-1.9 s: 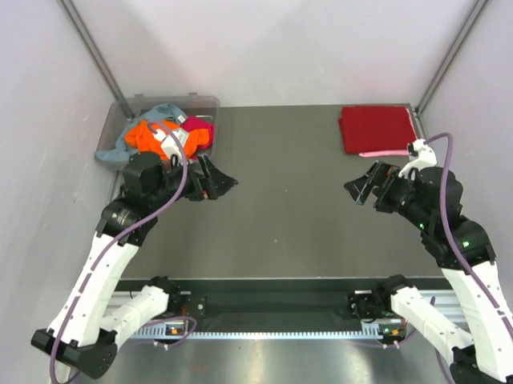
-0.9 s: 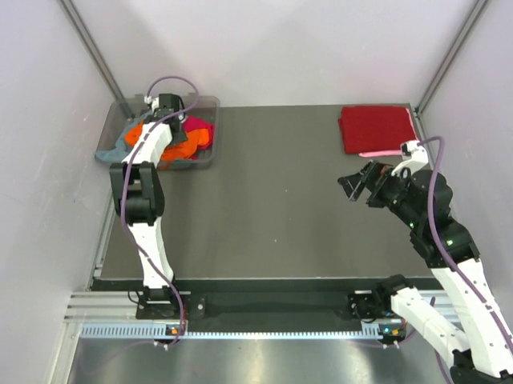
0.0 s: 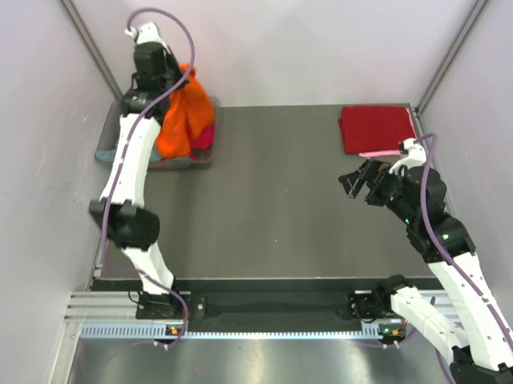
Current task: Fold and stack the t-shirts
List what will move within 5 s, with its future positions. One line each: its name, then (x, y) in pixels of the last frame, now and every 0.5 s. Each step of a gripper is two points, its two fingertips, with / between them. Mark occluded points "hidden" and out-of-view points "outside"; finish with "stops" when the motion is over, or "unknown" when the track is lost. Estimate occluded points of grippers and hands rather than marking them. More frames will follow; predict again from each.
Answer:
orange t-shirt: (183, 114) (304, 169) (303, 212) (302, 230) (303, 208) (293, 197) (283, 211) (281, 220) stops
robot's left gripper: (180, 73)/(180, 73) (258, 149)/(259, 149) (254, 214)/(265, 214) (283, 230)/(295, 233) (289, 195)/(289, 195) (257, 155)/(257, 155) (226, 236)/(232, 234) (228, 215)/(238, 213) (222, 214)/(235, 211) (225, 215)/(239, 213) (258, 209)/(270, 209)
robot's right gripper: (341, 176)/(367, 181) (350, 186)/(378, 193) (346, 232)/(366, 244) (339, 248)/(354, 257) (353, 229)/(353, 229) (393, 170)/(393, 170) (365, 225)/(372, 230) (351, 237)/(357, 245) (352, 247)/(352, 247) (368, 225)/(368, 225) (364, 234)/(364, 234)

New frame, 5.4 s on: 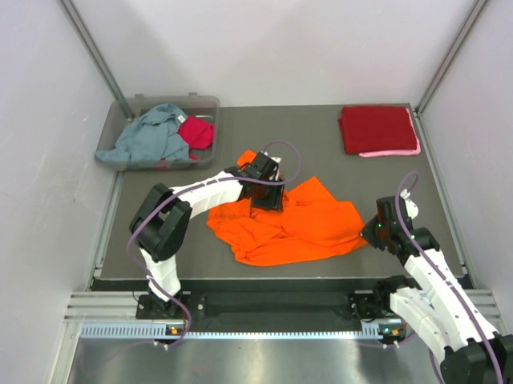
orange t-shirt: (281, 219) (282, 221) (283, 223) (283, 224) (281, 223) (282, 222) (281, 213) (304, 192) (314, 190) (315, 192) (320, 190)
robot's left gripper: (269, 209)/(281, 210) (272, 211)/(272, 211) (258, 204)/(259, 204) (253, 218)/(256, 218) (225, 211)/(235, 210) (213, 225)/(226, 222) (229, 220)/(229, 220) (237, 119)/(237, 118) (271, 218)/(280, 218) (266, 222)/(274, 222) (250, 184)/(258, 182)
robot's right gripper: (362, 233)/(362, 233) (361, 232)/(361, 232) (362, 233)/(362, 233) (362, 233)/(362, 233) (362, 233)/(362, 233) (362, 233)/(362, 233) (363, 223)/(363, 223) (407, 110)/(407, 110) (387, 192)/(387, 192) (385, 207)/(385, 207) (366, 222)/(366, 222)

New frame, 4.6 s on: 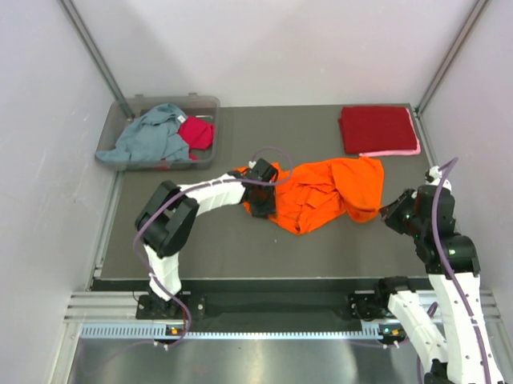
orange t-shirt: (316, 192) (321, 189) (323, 188) (323, 188) (323, 188) (323, 189) (318, 187) (297, 174) (319, 182) (310, 218) (324, 106)
robot's left gripper: (267, 216)/(274, 215) (244, 182)/(253, 180) (279, 186)/(287, 184) (283, 184)/(290, 181) (285, 184)/(291, 181) (288, 185)/(288, 185) (266, 160)/(266, 160) (201, 139)/(201, 139) (164, 122)/(164, 122) (211, 109)/(211, 109) (198, 44)/(198, 44)
robot's right gripper: (382, 209)/(382, 209) (364, 222)/(364, 222) (359, 221)/(359, 221) (359, 221)/(359, 221) (358, 220)/(358, 220) (357, 224)/(357, 224) (378, 204)/(378, 204) (426, 154)/(426, 154) (470, 157)/(470, 157) (425, 132)/(425, 132) (456, 52)/(456, 52)

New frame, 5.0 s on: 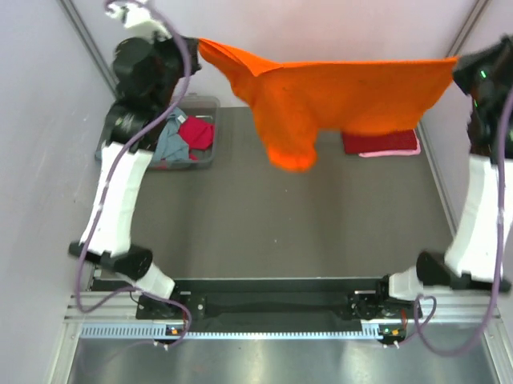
orange t-shirt: (325, 98) (299, 138) (306, 189) (299, 175) (300, 199) (308, 163) (318, 109) (320, 92) (309, 170) (308, 176) (307, 182)
robot's left gripper: (194, 40)/(194, 40) (208, 164)/(208, 164) (208, 214)/(208, 214) (203, 135)/(203, 135) (137, 117)/(137, 117) (196, 80)/(196, 80) (201, 30)/(201, 30) (207, 120)/(207, 120) (221, 208)/(221, 208) (221, 218)/(221, 218) (211, 220)/(211, 220)
robot's right gripper: (463, 57)/(463, 57) (438, 170)/(438, 170) (394, 235)/(394, 235) (442, 155)/(442, 155) (499, 171)/(499, 171) (442, 108)/(442, 108) (459, 38)/(459, 38) (436, 123)/(436, 123) (400, 219)/(400, 219) (405, 230)/(405, 230) (405, 242)/(405, 242)

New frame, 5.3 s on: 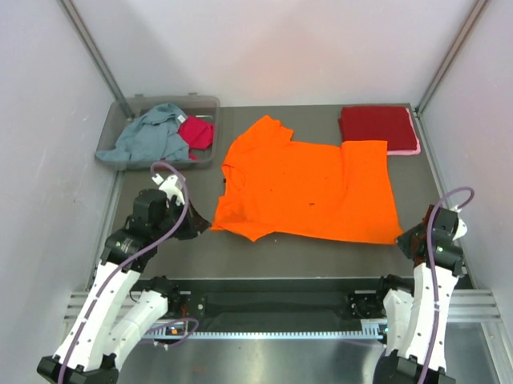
robot's left gripper: (211, 224)/(211, 224) (227, 211)/(227, 211) (232, 186)/(232, 186) (230, 173)/(230, 173) (228, 174)/(228, 174) (228, 174)/(228, 174) (226, 172)/(226, 172) (225, 166)/(225, 166) (227, 168)/(227, 168) (230, 176)/(230, 176) (233, 176)/(233, 176)
robot's right gripper: (401, 244)/(401, 244) (397, 235)/(397, 235) (396, 228)/(396, 228) (392, 216)/(392, 216) (388, 210)/(388, 210) (387, 211)/(387, 211) (385, 205)/(385, 205) (382, 204)/(384, 206) (389, 204)/(394, 209) (388, 225)/(392, 232) (396, 228)/(398, 230)

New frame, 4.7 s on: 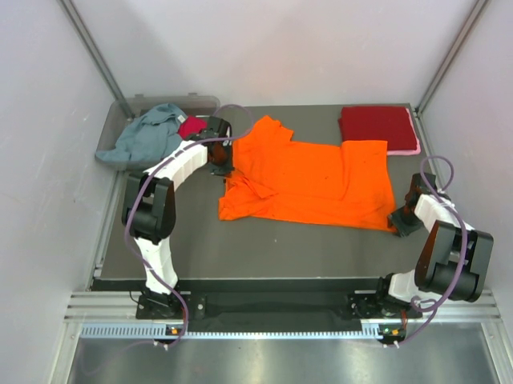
orange t-shirt: (306, 177) (308, 177) (314, 180) (315, 180) (317, 182) (317, 184) (317, 185) (323, 189) stops
robot's left gripper: (230, 176)/(230, 176) (240, 176)/(240, 176) (250, 159)/(250, 159) (263, 159)/(263, 159) (271, 159)/(271, 159) (272, 151)/(279, 154) (235, 165)/(246, 167) (235, 201)/(244, 201) (242, 207)/(251, 207) (234, 219)/(245, 219) (241, 219)/(242, 219)
robot's right gripper: (392, 228)/(396, 234) (401, 229)/(401, 229) (410, 233)/(410, 233) (412, 233)/(412, 233) (415, 233)/(415, 233) (416, 234)/(416, 234) (418, 237)/(418, 237) (424, 242)/(424, 242) stops

